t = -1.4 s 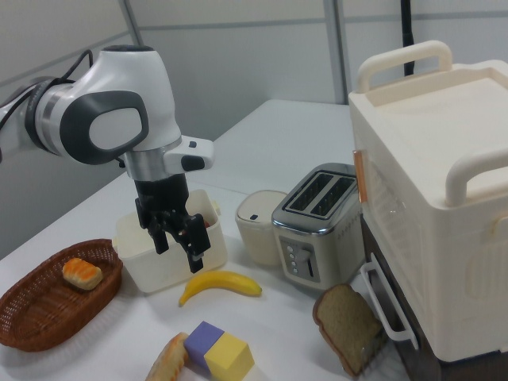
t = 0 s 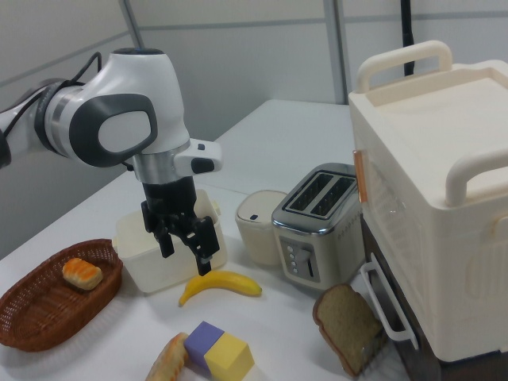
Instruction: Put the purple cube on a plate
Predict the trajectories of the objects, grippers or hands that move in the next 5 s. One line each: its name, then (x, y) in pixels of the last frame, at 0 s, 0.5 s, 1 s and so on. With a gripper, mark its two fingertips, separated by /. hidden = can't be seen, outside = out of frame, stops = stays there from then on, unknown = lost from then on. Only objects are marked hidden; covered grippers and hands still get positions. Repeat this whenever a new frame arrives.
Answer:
purple cube: (205, 345) (205, 345) (205, 345) (205, 345) (205, 345) (205, 345) (201, 342) (196, 338) (193, 335) (195, 334) (197, 333)
gripper: (204, 272)/(171, 256) (223, 289)/(189, 271) (238, 328)/(204, 313) (223, 335)/(192, 322) (224, 339)/(194, 325) (223, 339)/(193, 325) (214, 333)/(185, 321) (211, 336)/(182, 323) (197, 322)/(171, 310) (206, 324)/(176, 314) (217, 331)/(182, 324)

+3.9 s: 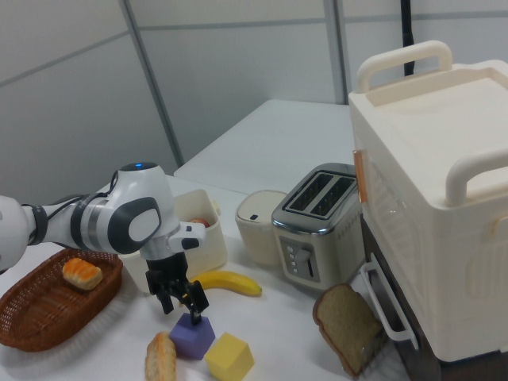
purple cube: (192, 336) (194, 335) (196, 334) (198, 333) (219, 330) (241, 327) (260, 325) hidden hidden hidden hidden
gripper: (198, 324)/(171, 313) (204, 321)/(176, 310) (217, 330)/(183, 322) (211, 328)/(176, 322) (215, 337)/(187, 332) (212, 296)/(190, 290) (291, 350)/(263, 337) outside outside (296, 340)/(252, 321) (225, 269)/(194, 253)

